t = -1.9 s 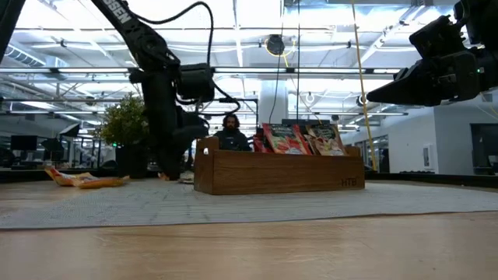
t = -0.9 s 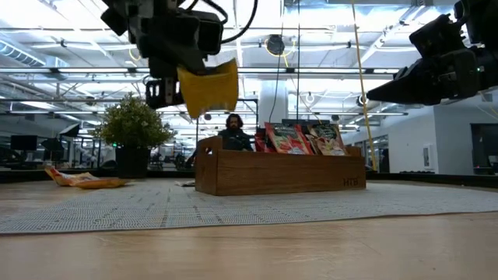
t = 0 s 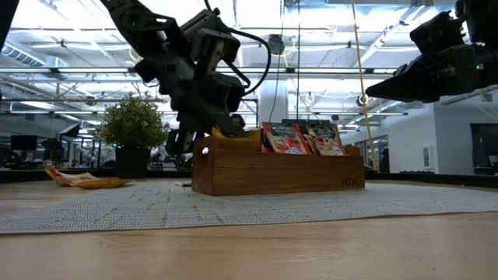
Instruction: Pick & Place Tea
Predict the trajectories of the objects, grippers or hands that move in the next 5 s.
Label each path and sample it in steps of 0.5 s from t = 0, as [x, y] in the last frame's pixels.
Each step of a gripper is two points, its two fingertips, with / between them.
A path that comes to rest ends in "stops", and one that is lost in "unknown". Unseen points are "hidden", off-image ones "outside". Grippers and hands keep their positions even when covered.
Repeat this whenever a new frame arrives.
yellow tea packet: [237, 149] [240, 141] [243, 147] [246, 152] [246, 152] [246, 152] [246, 152] [246, 154] [246, 155] hidden [251, 156]
wooden tea box: [279, 168] [279, 168] [279, 168] [279, 168] [279, 168] [279, 168] [279, 168] [279, 168] [279, 168] [298, 169] [306, 169]
robot's left gripper: [234, 138]/[234, 137] [235, 123]/[237, 117] [236, 111]/[237, 110] [256, 46]/[259, 24] [272, 105]/[276, 103] [253, 131]/[256, 133] [245, 144]/[250, 147] [245, 146]/[249, 148] [246, 156]/[250, 158] [247, 160]/[249, 161] [250, 160]/[252, 161]

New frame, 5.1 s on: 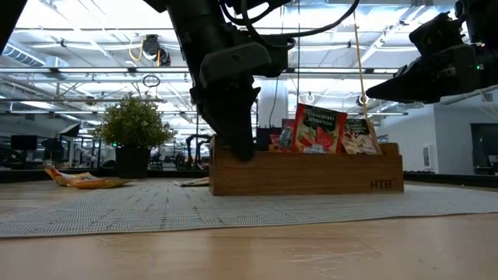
robot's left gripper: [250, 160]/[253, 161] [256, 154]/[259, 154] [256, 148]/[259, 148] [256, 137]/[256, 137] [257, 132]/[259, 130] [255, 133]/[259, 131] [252, 142]/[257, 141] [251, 147]/[256, 146] [251, 149]/[256, 149] [252, 157]/[253, 156] [256, 154]/[258, 154]

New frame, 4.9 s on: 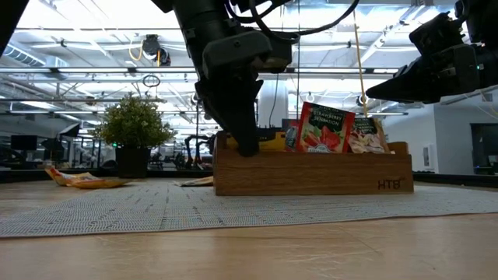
yellow tea packet: [256, 152] [256, 152] [268, 149] [265, 149] [256, 151] [255, 148] [254, 145] [254, 145] [253, 152] stops
robot's left gripper: [256, 154]/[257, 154] [256, 154]/[258, 154] [264, 145]/[266, 143] [259, 147]/[260, 146] [251, 149]/[251, 149] [250, 134]/[251, 134] [250, 137]/[250, 137] [249, 137]/[251, 137] [228, 113]/[234, 116] [166, 133]/[174, 138] [95, 189]/[106, 196]

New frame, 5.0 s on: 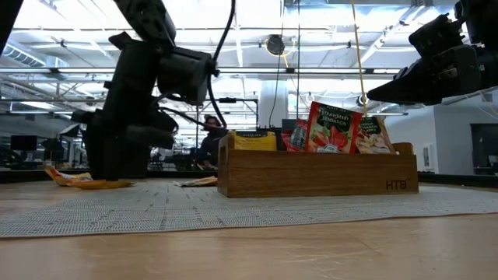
yellow tea packet: [102, 184] [101, 184] [102, 183] [102, 183] [99, 182] [106, 177] [183, 112] [248, 64] [252, 122] [252, 131] [255, 140]
robot's left gripper: [95, 189]/[106, 196] [94, 197]/[105, 202] [106, 206]/[107, 206] [139, 149]/[140, 149] [95, 181]/[125, 185] [90, 200]/[112, 201] [180, 133]/[183, 132] [253, 80]/[256, 73] [256, 133]/[258, 131] [250, 138]/[258, 129] [248, 133]/[256, 119]

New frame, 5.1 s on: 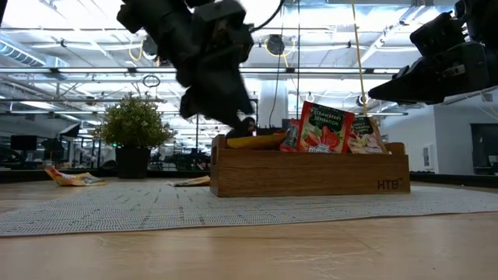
yellow tea packet: [256, 142] [256, 142] [254, 142] [251, 143] [248, 144] [246, 145] [244, 146] [244, 146] [245, 144] [255, 73] [254, 62]
robot's left gripper: [246, 130]/[255, 116] [257, 103]/[267, 92] [276, 139]/[281, 149] [273, 133]/[277, 139] [276, 117]/[276, 117] [287, 83]/[294, 79] [255, 136]/[274, 144] [251, 146]/[265, 154] [244, 151]/[245, 151] [259, 78]/[259, 78] [263, 60]/[263, 60]

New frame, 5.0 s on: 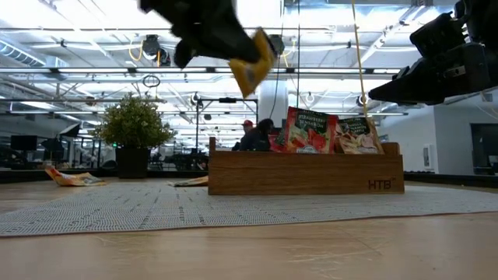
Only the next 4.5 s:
yellow tea packet: [254, 62] [227, 110] [247, 127] [252, 137] [250, 146] [250, 148] [249, 148] [248, 148] [246, 150] [240, 159]
robot's left gripper: [263, 60]/[263, 60] [231, 100]/[231, 100] [256, 130]/[256, 129] [255, 129]/[259, 114] [257, 68]/[264, 44] [276, 114]/[276, 114] [262, 148]/[262, 148] [258, 163]/[258, 163] [260, 158]/[260, 158] [251, 164]/[251, 164]

